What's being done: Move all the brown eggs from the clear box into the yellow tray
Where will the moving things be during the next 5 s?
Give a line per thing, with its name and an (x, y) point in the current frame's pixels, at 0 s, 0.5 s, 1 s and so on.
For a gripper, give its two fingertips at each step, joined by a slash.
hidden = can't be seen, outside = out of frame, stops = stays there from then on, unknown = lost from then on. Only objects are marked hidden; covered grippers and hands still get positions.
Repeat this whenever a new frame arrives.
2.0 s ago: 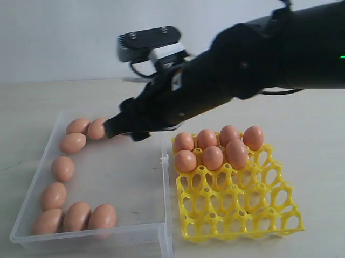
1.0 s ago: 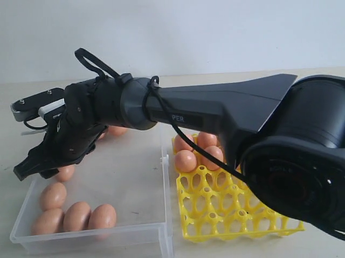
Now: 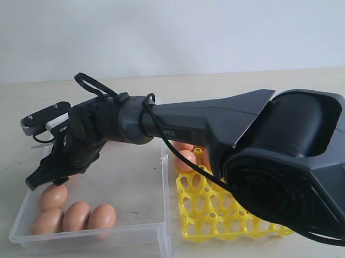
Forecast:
brown egg: (65, 168) (174, 136) (250, 124) (258, 143) (256, 155) (255, 155) (255, 155) (255, 155) hidden hidden (255, 155)
brown egg: (102, 218) (102, 218) (102, 218) (102, 218) (102, 218) (102, 218) (103, 218) (109, 204) (133, 149) hidden hidden
robot's right gripper: (52, 179)/(75, 164) (129, 121)/(151, 105) (250, 126)/(277, 121) (246, 144)/(271, 139) (247, 127)/(273, 121) (178, 102)/(179, 101) (79, 205)/(113, 186) (85, 227)/(114, 211) (142, 167)/(168, 147) (179, 177)/(204, 157) (174, 172)/(199, 152)

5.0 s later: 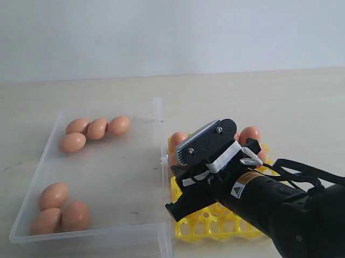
brown egg: (75, 216) (75, 216) (75, 216) (75, 216) (76, 215) (101, 181) (165, 137) (207, 157) (210, 177) stops
robot's right gripper: (174, 172)/(199, 152) (171, 181)/(195, 161) (185, 152)/(196, 140) (72, 199)/(111, 175) (58, 224)/(92, 204) (71, 205)/(97, 189) (174, 154)/(196, 139) (194, 167)/(215, 154) (188, 147)/(199, 139) (84, 138)/(109, 124) (32, 194)/(66, 176)

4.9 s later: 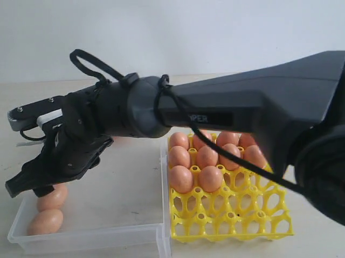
brown egg: (53, 197) (53, 197) hidden (53, 183) (55, 181) (57, 183) (73, 163) (101, 134) (151, 105) (215, 140) (225, 152)
robot's right gripper: (36, 188)/(71, 170) (36, 202)/(69, 182) (59, 185)/(59, 185) (53, 154)/(59, 149) (36, 176)/(72, 167) (31, 179)/(66, 169) (39, 178)/(73, 168) (52, 184)/(76, 174) (146, 121)/(168, 109) (207, 152)/(231, 147) (211, 163)/(235, 160)

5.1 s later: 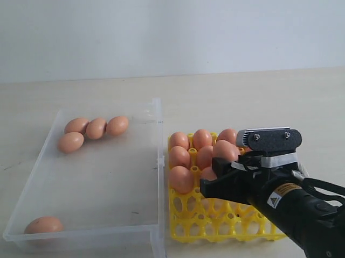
brown egg: (226, 154) (234, 168) (234, 174) (236, 175) (236, 175) hidden hidden (236, 175) stops
brown egg: (43, 228) (43, 228) (43, 228) (43, 228) (43, 228) (46, 229) (50, 230) hidden (240, 134) (259, 149) (262, 176)
robot's right gripper: (213, 164)/(237, 161) (219, 174)/(243, 170) (224, 146)/(248, 140) (53, 201)/(85, 176) (26, 225)/(54, 196) (29, 234)/(55, 205) (37, 243)/(54, 219) (98, 107)/(122, 93) (231, 142)/(257, 133) (250, 153)/(277, 148) (249, 156)/(282, 151)

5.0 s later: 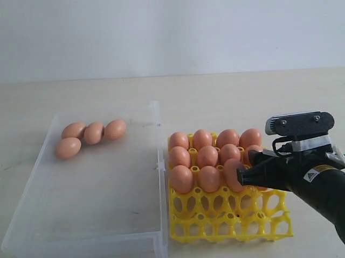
robot's right gripper: (249, 156)/(283, 151) (214, 105)/(214, 105) (100, 108)/(128, 110) (103, 116)/(129, 120) (105, 121)/(131, 124) (105, 121)/(129, 124) (116, 113)/(121, 113) (107, 123)/(112, 119) (95, 130)/(121, 125) (98, 128)/(122, 122) (95, 125)/(120, 119)

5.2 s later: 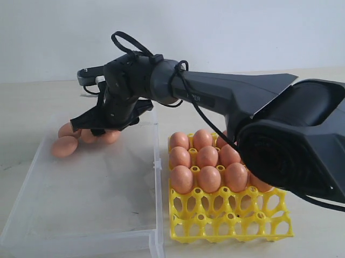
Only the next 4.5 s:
brown egg: (110, 134) (104, 115) (99, 86) (151, 136) (191, 177) (184, 185) (184, 202) (185, 205) stops
robot's right gripper: (98, 133)/(121, 126) (100, 135)/(120, 128) (93, 96)/(117, 84) (189, 169)/(212, 154) (181, 193)/(203, 177) (174, 203)/(195, 187) (170, 202)/(201, 183) (168, 139)/(168, 139) (71, 109)/(102, 103) (74, 126)/(105, 122)

